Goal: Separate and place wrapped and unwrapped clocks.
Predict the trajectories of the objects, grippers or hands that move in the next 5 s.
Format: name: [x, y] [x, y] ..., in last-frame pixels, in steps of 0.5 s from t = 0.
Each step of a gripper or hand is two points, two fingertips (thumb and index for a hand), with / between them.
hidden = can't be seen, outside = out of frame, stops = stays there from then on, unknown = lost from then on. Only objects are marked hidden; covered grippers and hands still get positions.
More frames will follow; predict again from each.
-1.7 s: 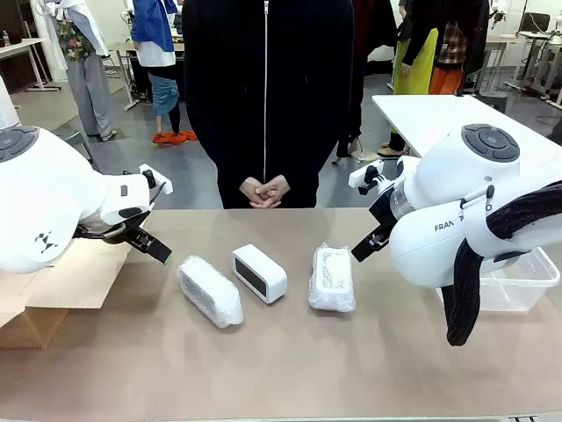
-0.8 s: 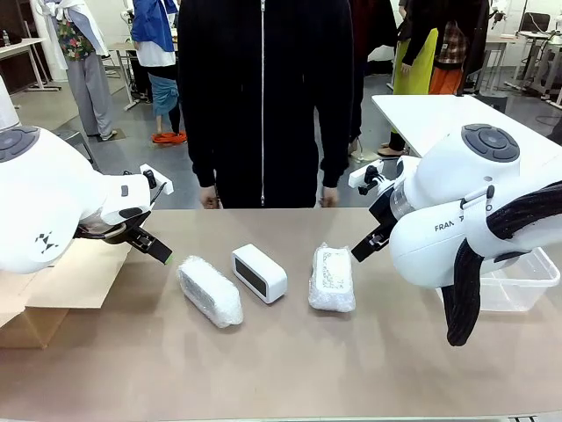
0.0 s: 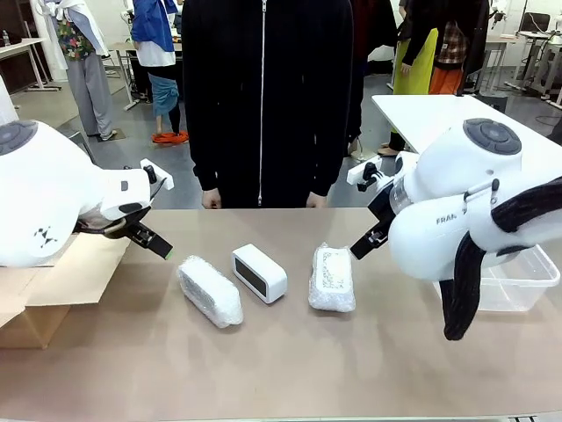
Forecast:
hand on the left: [219, 208]/[214, 213] [221, 208]/[216, 212] [221, 207]/[216, 212] [221, 207]/[216, 212] [220, 207]/[215, 212] [217, 194]/[210, 199] [222, 179]/[205, 191] [233, 187]/[205, 211] [233, 191]/[203, 217] [229, 190]/[199, 217] [228, 189]/[199, 216]
hand on the right: [309, 207]/[313, 214] [312, 207]/[317, 212] [313, 207]/[318, 212] [313, 207]/[318, 212] [313, 207]/[317, 212] [313, 207]/[317, 212] [315, 206]/[320, 211] [323, 203]/[326, 208] [324, 203]/[327, 208] [323, 206]/[327, 211] [319, 207]/[323, 212]
robot's left gripper: [166, 254]/[138, 235] [136, 212]/[112, 195] [101, 190]/[84, 172] [98, 190]/[83, 173] [94, 188]/[80, 169] stops
robot's right gripper: [384, 233]/[355, 253] [402, 186]/[386, 210] [413, 170]/[401, 194] [414, 167]/[403, 191] [415, 166]/[405, 191] stops

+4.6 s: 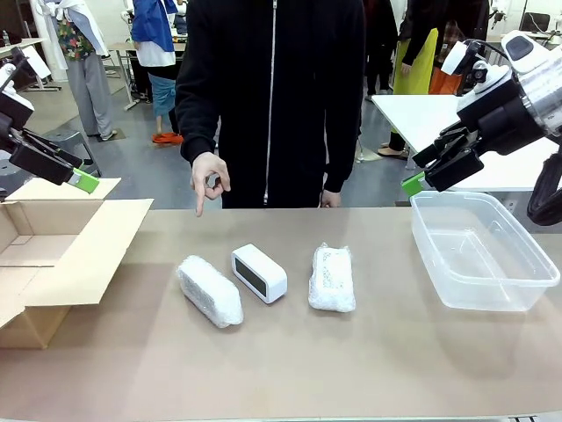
hand on the left: [228, 190]/[198, 216] [228, 189]/[200, 215] [228, 187]/[201, 214] [229, 186]/[202, 213] [229, 186]/[203, 213] [229, 186]/[203, 213] [229, 186]/[203, 213] [229, 187]/[203, 214] [230, 188]/[203, 215] [229, 186]/[204, 212] [222, 126]/[212, 138]
hand on the right: [322, 207]/[327, 212] [318, 207]/[323, 212] [314, 207]/[319, 212] stops
robot's left gripper: [93, 187]/[79, 168] [93, 187]/[79, 168] [103, 212]/[99, 186] [148, 282]/[179, 246] [174, 286]/[206, 251] [174, 289]/[206, 257] [188, 295]/[220, 268] [194, 294]/[225, 267] [193, 306]/[223, 280] [197, 302]/[221, 283] [203, 300]/[212, 294]

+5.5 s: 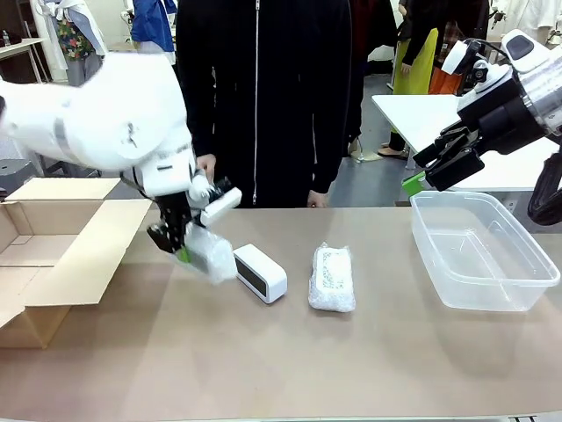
bubble-wrapped clock: [201, 251] [184, 198] [177, 178] [178, 180] [178, 180] [101, 164] [32, 173] [21, 216] [29, 231] [27, 247] [23, 271]
hand on the left: [212, 181]/[204, 186] [216, 199]/[210, 204] [218, 206]/[213, 211] stops
robot's left gripper: [183, 258]/[201, 242] [163, 196]/[181, 179] [165, 192]/[182, 175] [165, 192]/[182, 175] [165, 192]/[183, 175] [96, 163]/[99, 147] [14, 192]/[13, 175] [11, 234]/[7, 220] [34, 243]/[26, 232] [29, 246]/[20, 234] [26, 245]/[10, 227]

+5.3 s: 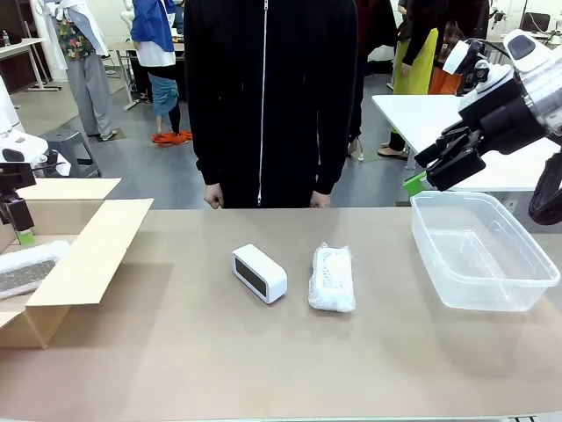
hand on the left: [222, 207]/[217, 209] [222, 207]/[217, 209] [222, 207]/[217, 209] [222, 207]/[217, 209] [222, 207]/[217, 209] [221, 207]/[216, 209] [220, 207]/[215, 209] [220, 207]/[215, 209] [221, 204]/[215, 206] [221, 190]/[213, 193] [226, 108]/[228, 117]
robot's left gripper: [25, 244]/[10, 225] [9, 199]/outside [5, 142]/outside [13, 147]/outside [11, 143]/outside [11, 143]/outside [62, 125]/[46, 109] [102, 169]/[90, 155] [129, 192]/[112, 172] [122, 201]/[108, 180] [121, 199]/[107, 178]

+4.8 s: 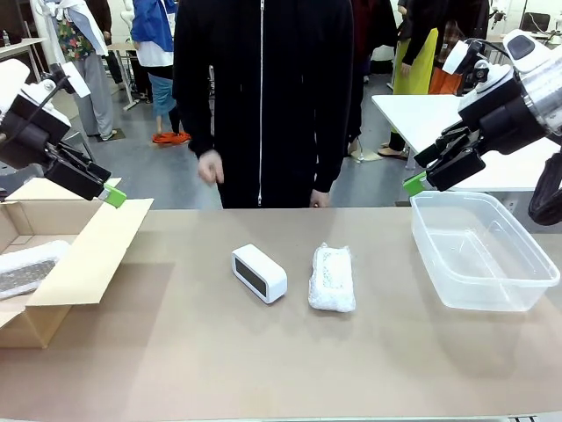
hand on the left: [221, 181]/[212, 185] [246, 65]/[255, 82] [306, 186]/[302, 212] [308, 188]/[308, 216] [300, 185]/[299, 212] [294, 178]/[295, 207] [301, 183]/[302, 207] [294, 167]/[296, 193] stops
hand on the right: [311, 207]/[316, 212] [315, 205]/[320, 210] [325, 203]/[328, 208] [327, 204]/[331, 209] [322, 207]/[327, 211] [314, 206]/[320, 211] [313, 206]/[319, 211] [313, 206]/[319, 211] [313, 206]/[319, 211] outside outside
robot's left gripper: [121, 201]/[107, 180] [121, 199]/[107, 177] [121, 199]/[107, 177] [121, 199]/[107, 177] [121, 199]/[107, 177] [211, 211]/[190, 190] [312, 251]/[274, 238] [325, 258]/[286, 246] [325, 259]/[285, 249] [346, 265]/[304, 262] [366, 270]/[324, 269]

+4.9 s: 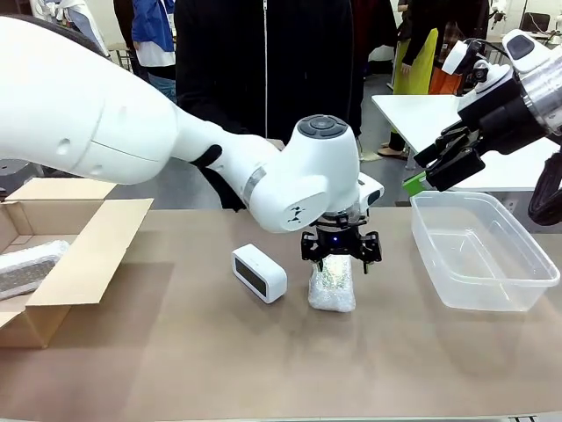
bubble-wrapped clock: [332, 279] [332, 279] [332, 279] [332, 279] [332, 279] [332, 279] [332, 279] [329, 266] [323, 244] [317, 222] [305, 204]
robot's left gripper: [366, 270]/[323, 268] [360, 264]/[319, 262] [353, 269]/[312, 266] [352, 274]/[312, 272] [353, 275]/[313, 274] [354, 275]/[314, 274] [354, 277]/[314, 276] [350, 279]/[315, 279] [348, 279]/[319, 278] [344, 231]/[309, 233] [323, 190]/[285, 193]

